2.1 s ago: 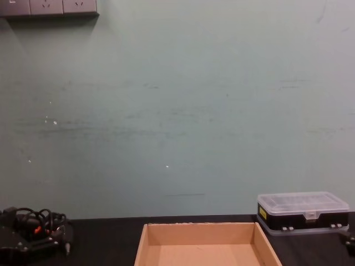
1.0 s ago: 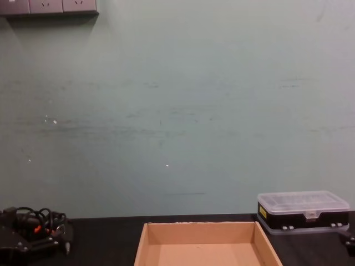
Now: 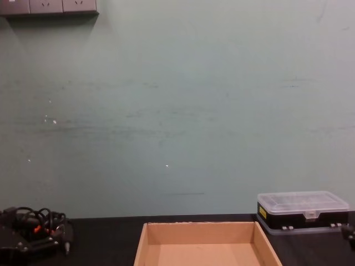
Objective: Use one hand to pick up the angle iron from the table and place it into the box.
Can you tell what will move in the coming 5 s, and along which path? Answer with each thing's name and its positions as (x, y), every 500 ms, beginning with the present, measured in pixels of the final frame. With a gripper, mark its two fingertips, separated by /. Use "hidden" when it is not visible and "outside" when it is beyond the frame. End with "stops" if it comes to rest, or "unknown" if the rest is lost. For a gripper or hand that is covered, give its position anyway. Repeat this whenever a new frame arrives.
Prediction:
robot's right gripper: (346, 231)/outside (346, 189)/outside (323, 195)/(349, 167) (299, 257)/(317, 221) outside outside outside outside outside outside outside

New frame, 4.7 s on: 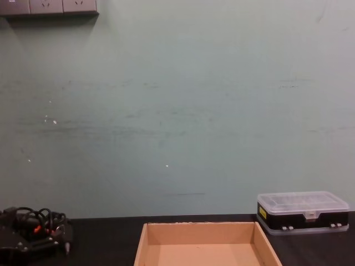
silver angle bracket: hidden hidden hidden (240, 203) (229, 196) (215, 216) (214, 229) (213, 243) (212, 249) stops
robot's right gripper: outside outside outside (236, 203)/(248, 188) (223, 197)/(235, 184) (209, 219)/(221, 207) (209, 230)/(221, 218) (206, 237)/(227, 217) (214, 221)/(240, 195) (249, 220)/(267, 187) outside/(277, 243)

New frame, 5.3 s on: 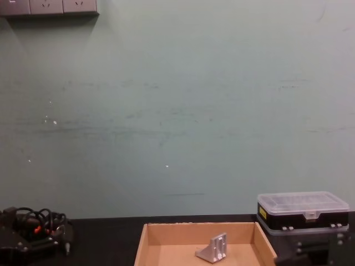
silver angle bracket: hidden hidden hidden hidden hidden hidden hidden hidden hidden (247, 239) (240, 246)
robot's right gripper: outside outside outside outside outside outside outside outside outside (238, 237)/(240, 232) (230, 247)/(232, 242)

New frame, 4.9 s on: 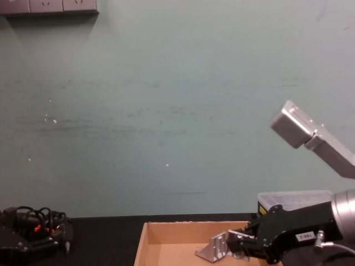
silver angle bracket: (240, 245) (237, 252) (235, 259) (233, 263) stops
robot's right gripper: (231, 245)/(233, 240) (230, 250)/(232, 245) (228, 254)/(233, 243) (228, 249)/(241, 223) (236, 224)/(252, 192) outside/(246, 232) outside outside outside outside outside

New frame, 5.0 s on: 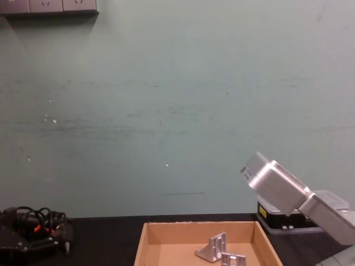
silver angle bracket: hidden hidden hidden hidden hidden (184, 223) (172, 242) (169, 256) (175, 262) (186, 265) (186, 265)
robot's right gripper: outside outside outside outside outside/(184, 253) (185, 227)/(194, 208) (173, 247)/(182, 228) (169, 264)/(177, 243) outside/(181, 249) outside/(184, 239) (184, 227)/(206, 195)

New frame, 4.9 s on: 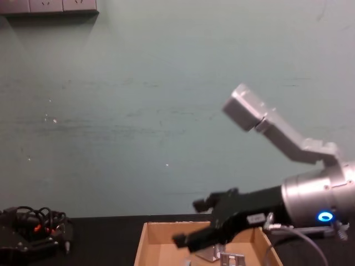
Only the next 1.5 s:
robot's right gripper: (178, 239)/(198, 205) (229, 203)/(258, 177) (271, 220)/(307, 197) (274, 231)/(312, 208)

